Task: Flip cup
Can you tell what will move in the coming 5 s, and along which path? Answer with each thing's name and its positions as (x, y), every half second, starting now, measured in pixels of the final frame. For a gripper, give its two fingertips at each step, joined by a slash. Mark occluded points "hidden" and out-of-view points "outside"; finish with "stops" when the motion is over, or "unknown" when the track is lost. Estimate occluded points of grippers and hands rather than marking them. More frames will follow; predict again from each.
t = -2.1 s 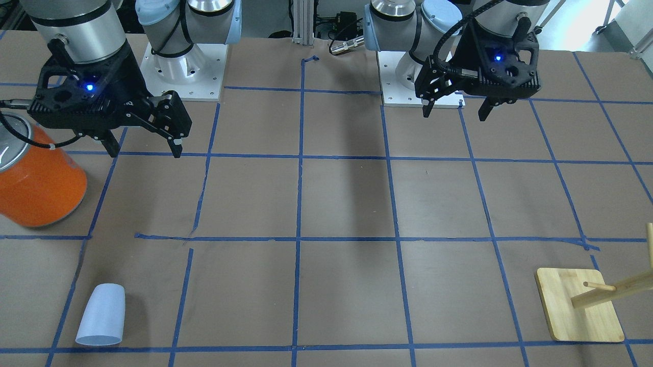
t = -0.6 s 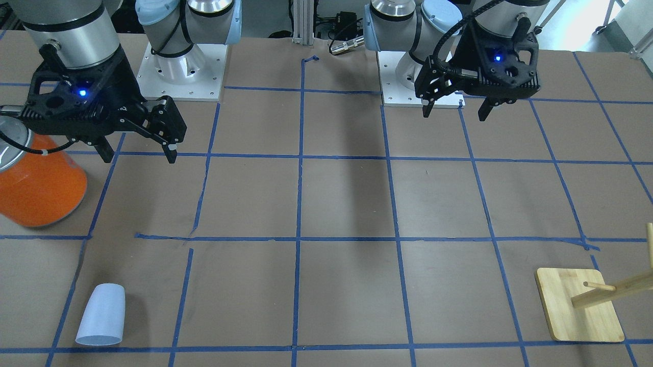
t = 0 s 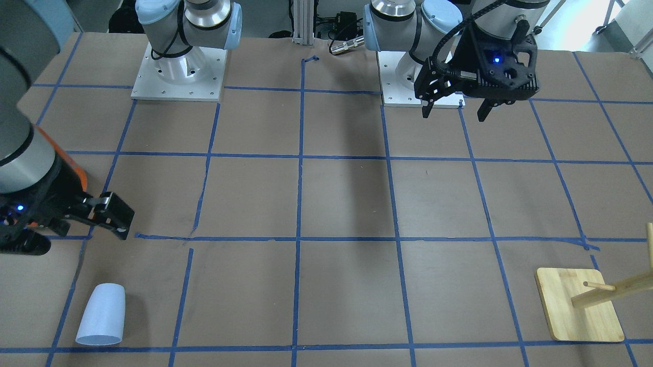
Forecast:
pale blue cup: (102, 315) (102, 315) (102, 315) (103, 316) (106, 317) (187, 309) (297, 292) (319, 272) (318, 265) stops
robot's right gripper: (125, 234)/(70, 231) (107, 310)/(59, 309) (119, 330)/(75, 332) (127, 326)/(84, 329) (129, 328)/(89, 332) (220, 307)/(181, 327) (306, 272)/(287, 306) (330, 261)/(331, 293) (323, 250)/(328, 279) (323, 245)/(329, 278) (313, 226)/(317, 260)

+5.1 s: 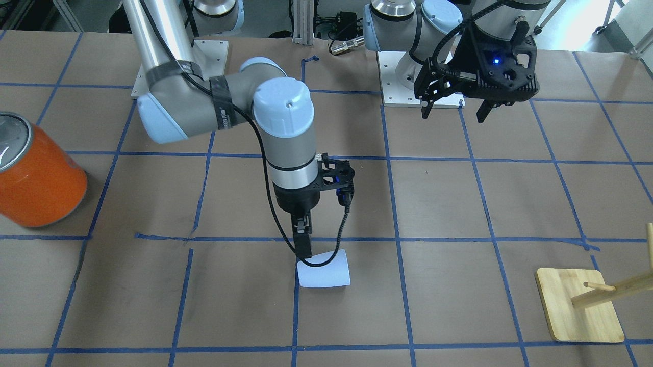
pale blue cup: (323, 268) (323, 268) (323, 268) (323, 268) (323, 268) (323, 268) (323, 268) (331, 272) (343, 277) (354, 282) (382, 286)
robot's left gripper: (474, 120)/(424, 118) (440, 146)/(392, 136) (409, 227)/(369, 222) (381, 258)/(350, 255) (367, 267)/(341, 265) (355, 267)/(332, 269) (348, 269)/(329, 274) (338, 274)/(331, 277) (336, 278)/(335, 278) (348, 288)/(347, 288) (414, 294)/(412, 295)
robot's right gripper: (305, 221)/(307, 256) (236, 199)/(220, 239) (189, 173)/(147, 208) (161, 143)/(102, 163) (153, 124)/(90, 131) (163, 125)/(104, 124) (173, 138)/(117, 134) (172, 139)/(116, 136) (170, 139)/(114, 135) stops

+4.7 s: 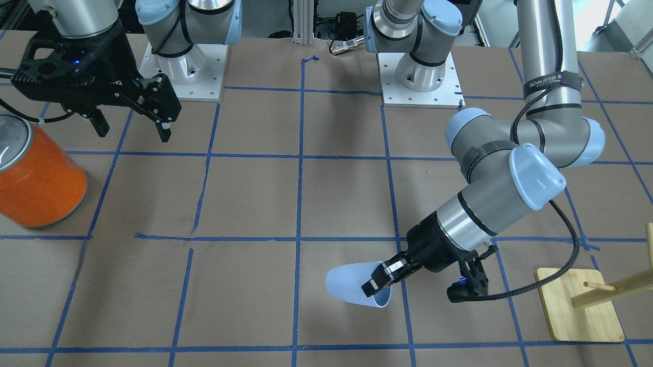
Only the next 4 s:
pale blue cup: (358, 283) (395, 288) (432, 293) (469, 298) (468, 292) (466, 286) stops
robot's left gripper: (363, 291)/(362, 291) (438, 293)/(437, 293) (462, 296)/(460, 296) (465, 300)/(462, 300) (471, 291)/(441, 291) (467, 240)/(422, 241) (442, 150)/(393, 151) (451, 107)/(400, 108) (466, 106)/(414, 109)

